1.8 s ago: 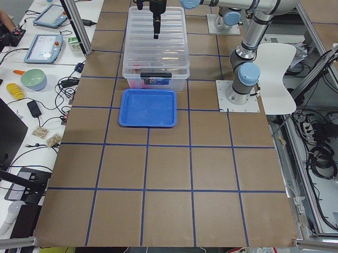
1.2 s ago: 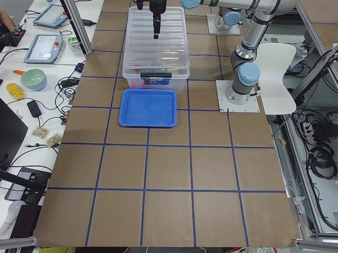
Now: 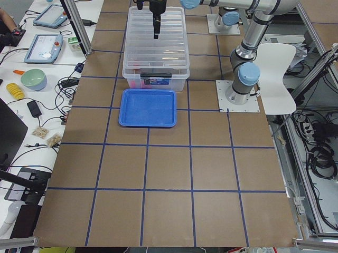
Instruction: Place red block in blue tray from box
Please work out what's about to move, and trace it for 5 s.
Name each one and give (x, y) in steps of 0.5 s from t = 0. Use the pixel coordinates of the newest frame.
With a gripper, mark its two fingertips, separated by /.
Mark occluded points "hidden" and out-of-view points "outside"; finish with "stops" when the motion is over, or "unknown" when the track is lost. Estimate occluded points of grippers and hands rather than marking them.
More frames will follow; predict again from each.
clear plastic box lid: (156, 37) (156, 37) (156, 37) (156, 35) (156, 30) (156, 27) (156, 24) (156, 23) stops
robot's left gripper: (156, 39)/(156, 29) (156, 39)/(156, 29) (156, 39)/(156, 29) (156, 39)/(156, 29) (156, 39)/(156, 29) (156, 39)/(156, 29) (156, 39)/(156, 29) (156, 39)/(156, 29) (156, 39)/(156, 28) (156, 39)/(156, 29) (160, 47)/(160, 37)
robot's right gripper: (158, 4)/outside (156, 9)/(158, 2) (154, 11)/(156, 5) (154, 10)/(155, 3) (154, 6)/outside (154, 3)/outside (154, 1)/outside outside outside outside outside

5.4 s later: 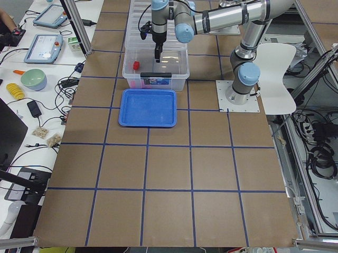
robot's left gripper: (158, 63)/(161, 53) (159, 69)/(163, 59) (162, 70)/(161, 59) (165, 71)/(159, 61) (168, 72)/(159, 65) (172, 75)/(162, 69) (170, 77)/(160, 72) stops

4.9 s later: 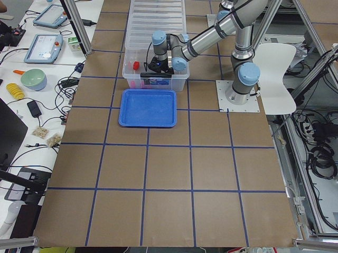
red block: hidden hidden hidden hidden hidden (158, 72) (155, 73) (152, 74) (149, 76) (149, 89) (149, 103)
robot's left gripper: (170, 79)/(159, 74) (170, 80)/(159, 75) (170, 81)/(160, 77) (167, 80)/(162, 79) (164, 79)/(160, 77) (163, 74)/(159, 72) (161, 69)/(157, 67) (158, 63)/(155, 60) (155, 78)/(154, 73) (157, 97)/(157, 92) (156, 108)/(155, 103)

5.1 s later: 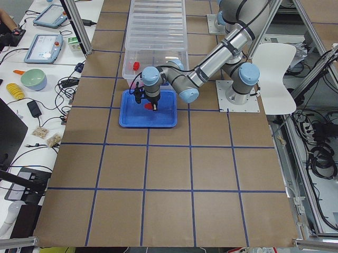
clear plastic box lid: (156, 22) (156, 22) (156, 22) (156, 22) (156, 22) (156, 22) (156, 23) (156, 27) (156, 30) (156, 35) (156, 38)
robot's left gripper: (155, 109)/(155, 104) (154, 112)/(152, 100) (150, 89)/(149, 76) (152, 57)/(153, 45) (155, 49)/(156, 38) (153, 45)/(155, 35) stops
robot's right gripper: outside outside outside outside outside outside outside (163, 1)/outside (162, 5)/outside (161, 9)/(164, 3) (161, 11)/(164, 5)

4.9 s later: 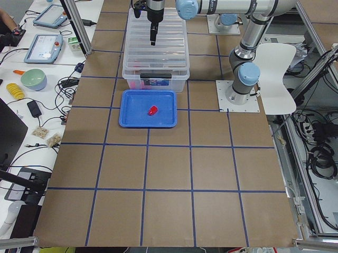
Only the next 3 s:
robot's right gripper: (161, 11)/(164, 4) (159, 7)/(161, 0) outside outside stops

